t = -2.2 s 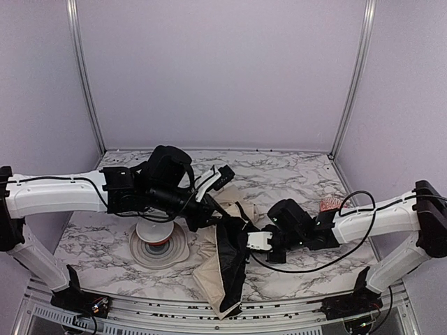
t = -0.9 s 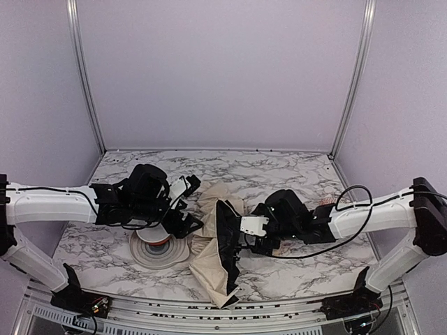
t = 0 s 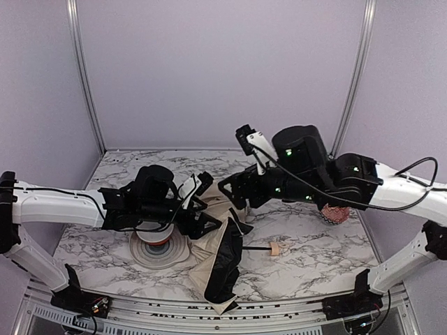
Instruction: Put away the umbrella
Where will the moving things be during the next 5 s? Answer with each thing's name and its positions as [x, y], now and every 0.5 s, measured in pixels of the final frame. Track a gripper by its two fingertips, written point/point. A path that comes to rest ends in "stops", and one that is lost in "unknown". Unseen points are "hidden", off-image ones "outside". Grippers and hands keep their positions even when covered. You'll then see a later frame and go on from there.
beige and black folding umbrella: [221, 247] [221, 247] [222, 246] [223, 242] [224, 235] [225, 230] [225, 230] [225, 234] [233, 233] [234, 232] [232, 229]
robot's left gripper: [206, 207]/[221, 225] [201, 209]/[216, 226] [204, 227]/[213, 244] [210, 227]/[211, 227] [202, 221]/[203, 222] [201, 213]/[201, 213] [200, 212]/[200, 213] [206, 220]/[206, 220] [214, 230]/[215, 230] [207, 220]/[214, 246] [215, 190]/[227, 211]
robot's right gripper: [220, 185]/[247, 172] [226, 245]/[241, 236] [231, 240]/[231, 240] [234, 206]/[234, 204] [265, 185]/[270, 181] [238, 222]/[259, 206] [243, 213]/[249, 208] [237, 226]/[237, 226] [232, 185]/[232, 185] [231, 173]/[231, 173] [228, 172]/[228, 172]

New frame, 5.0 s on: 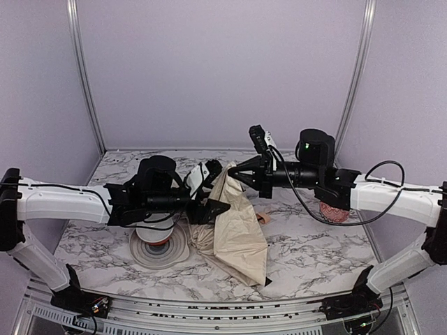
beige and black folding umbrella: [232, 229] [231, 231] [224, 226] [217, 220] [219, 221] [219, 222] [221, 224] [229, 228] stops
robot's left gripper: [220, 192]/[229, 207] [226, 206]/[226, 206] [215, 189]/[215, 189] [205, 199]/[205, 199] [208, 208]/[208, 208] [210, 209]/[210, 209] [214, 213]/[214, 213] [220, 221]/[220, 221] [201, 202]/[214, 210] [216, 194]/[227, 208] [224, 212]/[224, 213]
robot's right gripper: [228, 172]/[228, 172] [241, 166]/[252, 158] [235, 211]/[242, 207] [237, 226]/[242, 222] [247, 198]/[260, 181] [223, 221]/[227, 197] [221, 202]/[221, 202] [228, 196]/[228, 196] [230, 222]/[230, 222] [232, 209]/[232, 209] [227, 194]/[228, 193]

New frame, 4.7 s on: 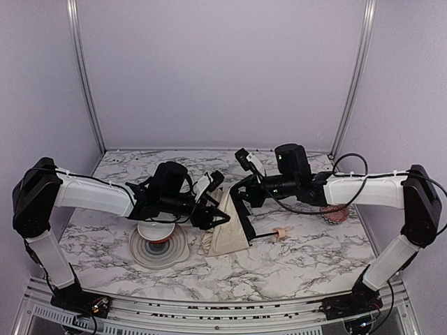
robot's left gripper: [220, 207]/[229, 219] [225, 212]/[225, 212] [225, 210]/[225, 210] [220, 216]/[220, 216] [224, 221]/[224, 221] [221, 218]/[221, 218] [224, 218]/[224, 219] [224, 219]/[224, 219] [218, 208]/[223, 213] [178, 177]/[192, 183] [191, 214]/[197, 235]
robot's right gripper: [229, 192]/[229, 192] [233, 185]/[240, 178] [221, 221]/[224, 219] [221, 223]/[223, 222] [249, 199]/[255, 197] [237, 216]/[246, 191] [237, 251]/[229, 222] [237, 239]/[232, 220] [236, 243]/[234, 233] [231, 261]/[229, 252] [226, 257]/[226, 252]

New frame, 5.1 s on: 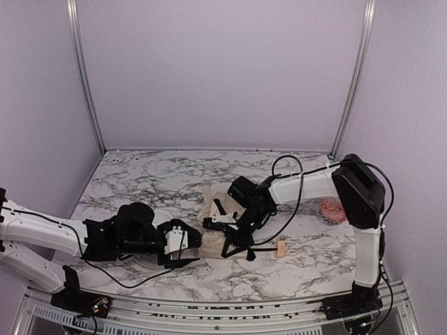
beige and black folding umbrella: [228, 232] [227, 236] [229, 234] [231, 233] [233, 232] [234, 233] [234, 237] [235, 239] stops
robot's left gripper: [196, 231]/[199, 258] [212, 242]/[211, 265] [216, 251]/[215, 260] [217, 251]/[217, 259] [221, 251]/[221, 256] [221, 254]/[221, 258] [212, 248]/[214, 258] [200, 236]/[201, 257] [209, 245]/[207, 268] [215, 237]/[213, 265] [219, 242]/[218, 259]
robot's right gripper: [225, 258]/[224, 254] [225, 265]/[224, 262] [228, 259]/[228, 251] [251, 221]/[257, 207] [245, 262]/[244, 231] [242, 261]/[239, 240] [240, 259]/[238, 249] [233, 264]/[233, 256] [232, 262]/[232, 258] stops

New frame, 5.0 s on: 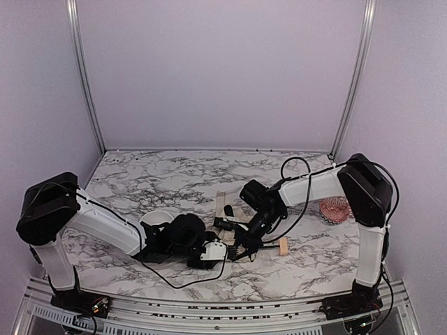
beige and black folding umbrella: [237, 239] [237, 239] [239, 236] [238, 237] [236, 238] [231, 243] [231, 247] [233, 250] [236, 251] [238, 250] [239, 247]
orange bowl with white interior: [156, 228] [156, 228] [156, 228] [156, 228] [156, 228] [148, 228] [145, 228] [146, 227] [148, 227] hidden [145, 228]
robot's left gripper: [219, 241]/[218, 259] [220, 247]/[219, 258] [220, 247]/[221, 255] [221, 250]/[221, 256] [220, 253]/[220, 259] [196, 232]/[201, 250] [203, 232]/[204, 258] [215, 242]/[211, 271] [220, 246]/[219, 256] [222, 249]/[222, 259] [224, 250]/[225, 256]
robot's right gripper: [231, 260]/[231, 257] [238, 249]/[240, 236] [253, 240]/[258, 215] [241, 264]/[237, 237] [238, 252]/[236, 240] [234, 257]/[233, 247] [233, 258]/[234, 250] [229, 263]/[230, 257] [234, 260]/[235, 253] [244, 234]/[247, 219] [253, 253]/[254, 226]

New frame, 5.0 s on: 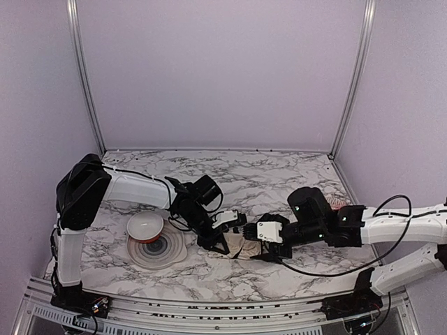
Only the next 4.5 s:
beige and black folding umbrella: [239, 246] [237, 248] [237, 248] [237, 243] [243, 226] [244, 207] [242, 200] [244, 196] [257, 187] [259, 202]
robot's left gripper: [224, 250]/[224, 256] [222, 255]/[222, 260] [217, 251]/[218, 262] [199, 230]/[204, 255] [201, 212]/[209, 239] [216, 220]/[219, 242] [233, 226]/[234, 245] [238, 241]/[238, 241] [242, 242]/[242, 243] [234, 219]/[234, 219]
robot's right gripper: [251, 256]/[252, 229] [244, 265]/[241, 236] [238, 254]/[237, 243] [242, 252]/[242, 242] [251, 222]/[253, 213] [252, 206]/[255, 197] [250, 198]/[252, 190] [252, 195]/[255, 187] [271, 174]/[274, 169] [274, 199]/[273, 192]

